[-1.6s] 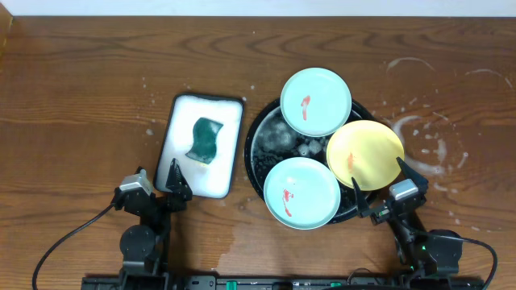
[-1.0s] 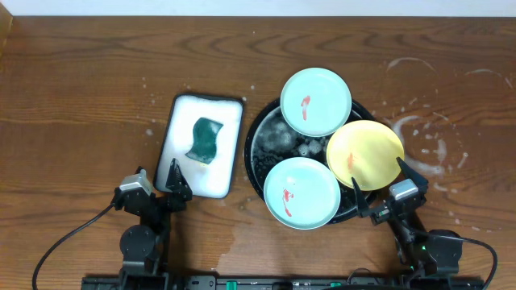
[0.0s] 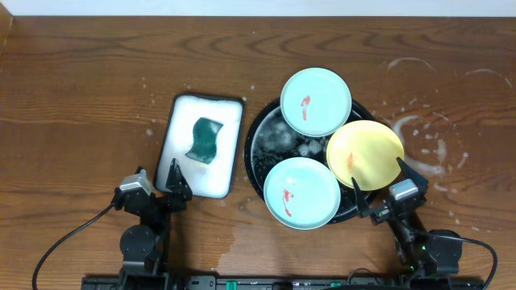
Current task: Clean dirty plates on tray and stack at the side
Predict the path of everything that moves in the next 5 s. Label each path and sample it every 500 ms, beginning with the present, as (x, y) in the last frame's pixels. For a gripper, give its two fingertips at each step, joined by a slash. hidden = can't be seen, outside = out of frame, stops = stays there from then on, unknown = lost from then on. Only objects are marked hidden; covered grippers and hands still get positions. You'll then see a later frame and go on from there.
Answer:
robot's left gripper: (144, 169)/(174, 161) (144, 169)/(174, 161) (144, 169)/(174, 161) (144, 169)/(174, 161) (144, 169)/(174, 161) (148, 168)/(178, 162) (148, 167)/(179, 161) (144, 147)/(179, 139) (147, 144)/(181, 136) (149, 148)/(183, 140) (153, 157)/(187, 148)
robot's right gripper: (353, 178)/(395, 160) (353, 178)/(395, 160) (353, 178)/(395, 160) (353, 178)/(395, 160) (353, 178)/(395, 160) (353, 178)/(395, 160) (353, 176)/(396, 157) (358, 155)/(400, 133) (355, 122)/(393, 109) (348, 127)/(382, 114) (334, 136)/(367, 125)

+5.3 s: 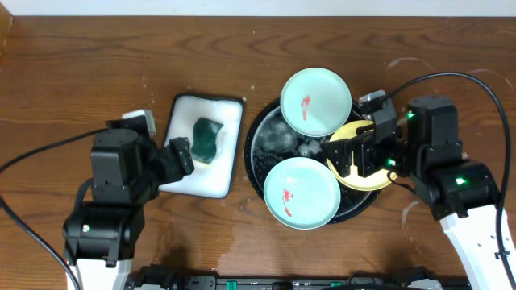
robot's left gripper: (152, 150)/(186, 141) (153, 157)/(187, 147) (154, 156)/(188, 147) (161, 156)/(194, 147) (163, 158)/(195, 150) (164, 158)/(195, 151) (173, 144)/(199, 140) (198, 140)/(213, 141) (203, 141)/(206, 141) (186, 136)/(211, 139) (202, 150)/(204, 151)
robot's right gripper: (323, 147)/(357, 133) (326, 147)/(361, 133) (324, 146)/(359, 133) (327, 139)/(360, 129) (335, 142)/(369, 135) (335, 141)/(366, 136) stops

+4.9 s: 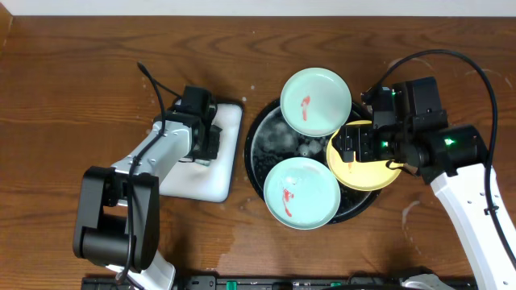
green and yellow sponge: (203, 145) (204, 146) (204, 147) (202, 139) (204, 135) (208, 140) (213, 146) (233, 155) (262, 164) (284, 171) (278, 168)
mint green plate: (302, 193) (302, 193) (302, 193) (302, 193) (302, 193) (301, 193) (301, 191) (301, 188) (300, 183) (300, 178) (298, 175)
robot's left gripper: (201, 150)/(205, 151) (189, 138)/(208, 140) (196, 146)/(212, 147) (200, 143)/(202, 143) (198, 131)/(201, 131) (207, 149)/(209, 149) (210, 152)/(212, 152) (219, 155)/(221, 155) (250, 155)/(253, 155) (294, 178)/(296, 178) (279, 172)/(282, 171)
robot's right gripper: (334, 142)/(367, 140) (334, 141)/(368, 139) (333, 141)/(368, 139) (336, 141)/(370, 139) (335, 139)/(358, 138) (328, 187)/(346, 186) (335, 197)/(343, 197) (333, 179)/(333, 179) stops

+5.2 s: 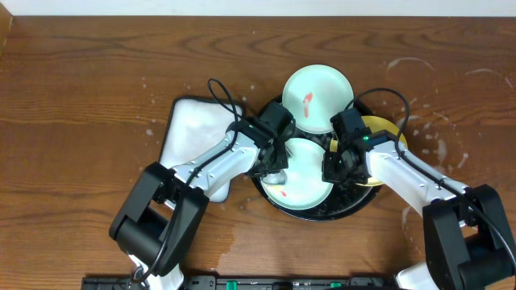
green and yellow sponge: (276, 167) (288, 171) (301, 176) (279, 164) (298, 157) (308, 161) (306, 162) (283, 162) (300, 163) (310, 160) (282, 166)
mint green plate: (318, 99) (320, 98) (322, 97) (331, 97) (331, 96) (328, 96) stops
robot's left gripper: (271, 166)/(273, 166) (296, 167)/(298, 167) (300, 182)/(303, 181) (273, 163)/(275, 162) (301, 158)/(303, 158) (317, 170)/(319, 169) (305, 158)/(307, 158) (275, 166)/(277, 166) (310, 169)/(312, 169) (311, 155)/(313, 154) (272, 168)/(274, 168)

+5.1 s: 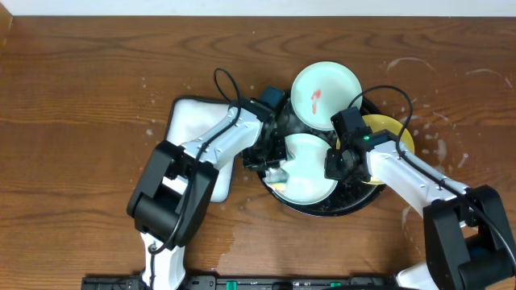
green and yellow sponge: (277, 167) (290, 162) (250, 151) (205, 143) (194, 160) stops
mint green plate: (302, 168) (302, 168) (302, 166) (305, 161) (313, 153) (309, 148) (306, 145) (304, 141) (302, 139) stops
robot's left gripper: (273, 170)/(275, 169) (304, 165)/(307, 165) (252, 145)/(254, 144) (187, 139)/(190, 138) (173, 154)/(202, 144) stops
robot's right gripper: (338, 172)/(338, 172) (339, 172)/(339, 172) (337, 171)/(337, 171) (345, 147)/(345, 147) (346, 141)/(346, 141) (337, 134)/(337, 134) (332, 133)/(332, 133) (331, 134)/(331, 134) (331, 134)/(331, 134) (328, 127)/(328, 127) (329, 126)/(329, 126)

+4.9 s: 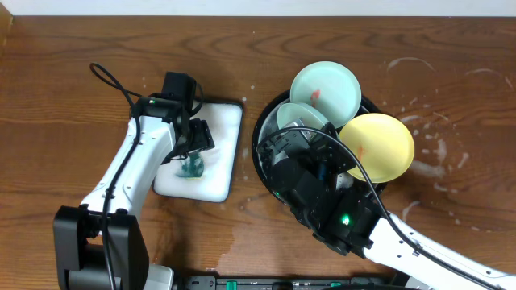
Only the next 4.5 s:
mint green plate: (305, 135) (305, 135) (305, 135) (307, 134) (317, 130) (348, 119) (421, 111) (469, 131) (460, 143) (460, 143)
robot's right gripper: (329, 126)/(329, 126) (329, 126)/(329, 126) (329, 126)/(329, 126) (329, 126)/(329, 126) (348, 127)/(348, 127) (361, 122)/(361, 122) (475, 132)/(475, 132) (497, 167)/(497, 167) (475, 136)/(485, 153) (409, 142)/(425, 149)

